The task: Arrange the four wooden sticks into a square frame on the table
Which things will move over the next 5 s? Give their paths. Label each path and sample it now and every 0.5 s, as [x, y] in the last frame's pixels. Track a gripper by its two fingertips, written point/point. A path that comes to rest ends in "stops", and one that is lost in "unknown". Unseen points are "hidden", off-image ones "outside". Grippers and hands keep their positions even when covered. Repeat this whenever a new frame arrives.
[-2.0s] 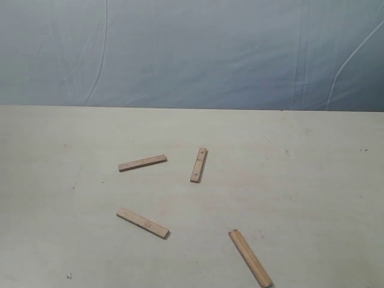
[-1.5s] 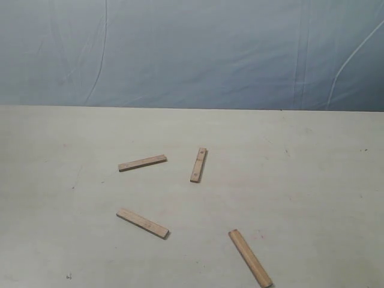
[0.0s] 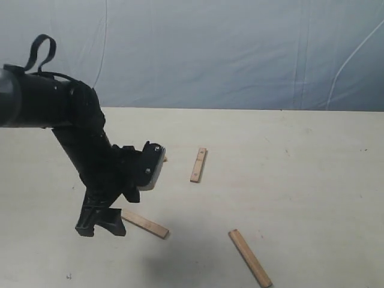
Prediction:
pale wooden stick: [143, 223] [144, 223] [138, 199] [131, 170] [122, 175] stops
robot's left gripper: [136, 202]/[122, 234] [148, 220]/[143, 231] [153, 190]/[154, 201] [128, 165]/[139, 164] [118, 170]/[128, 167] [117, 175]/[127, 172] [108, 166]/[125, 164] [85, 121]/[85, 121] outside outside outside

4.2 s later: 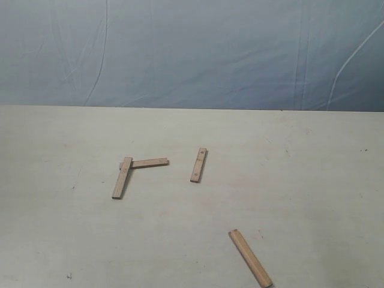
pale wooden stick: [122, 178] [122, 178] [122, 178] [122, 178] [122, 178] [122, 178] [122, 178] [122, 178] [125, 175] [154, 165] [175, 162]
wooden stick with round marks: [144, 164] [144, 164] [144, 164] [144, 164] [144, 164] [144, 164] [144, 164] [144, 164] [147, 160] [165, 148] [175, 142]
golden brown wooden stick: [250, 258] [250, 258] [250, 258] [250, 258] [250, 258] [247, 257] [190, 197] [164, 176] [165, 173] [190, 154] [203, 140]
robot's right gripper: outside outside [367, 109]/[367, 109] [258, 214]/[270, 209] [232, 262]/[256, 249] [233, 257]/[244, 253] [172, 183]/[184, 181] [151, 168]/[162, 168] [153, 171]/[163, 172] [170, 150]/[179, 147] [196, 131]/[203, 126]

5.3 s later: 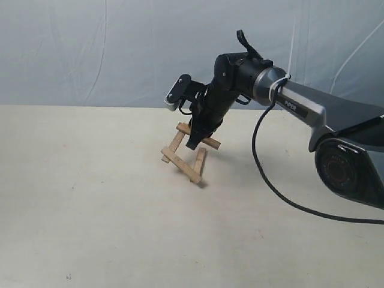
pale wooden stick: [181, 165] [185, 165] [166, 173] [138, 198] [139, 203] [137, 200] [152, 203] stops
wooden stick with round marks: [174, 145] [178, 145] [180, 157] [154, 180] [156, 186] [149, 185] [164, 185] stops
wooden stick with round marks: [199, 165] [202, 163] [185, 180] [157, 205] [158, 210] [156, 205] [169, 206] stops
golden brown wooden stick: [199, 136] [201, 134] [205, 163] [182, 187] [181, 193] [173, 194] [186, 193] stops
robot's left gripper: outside outside outside [62, 233]/[62, 233] [114, 223]/[114, 223] [133, 221]/[133, 221] [104, 217]/[104, 217] [85, 188]/[85, 188] [73, 164]/[73, 164] outside outside
robot's right gripper: [194, 140]/[198, 133] [196, 139]/[200, 132] [192, 171]/[202, 169] [172, 187]/[182, 184] [174, 193]/[185, 190] [164, 193]/[175, 191] [178, 193]/[189, 191] [246, 157]/[247, 157] outside outside outside

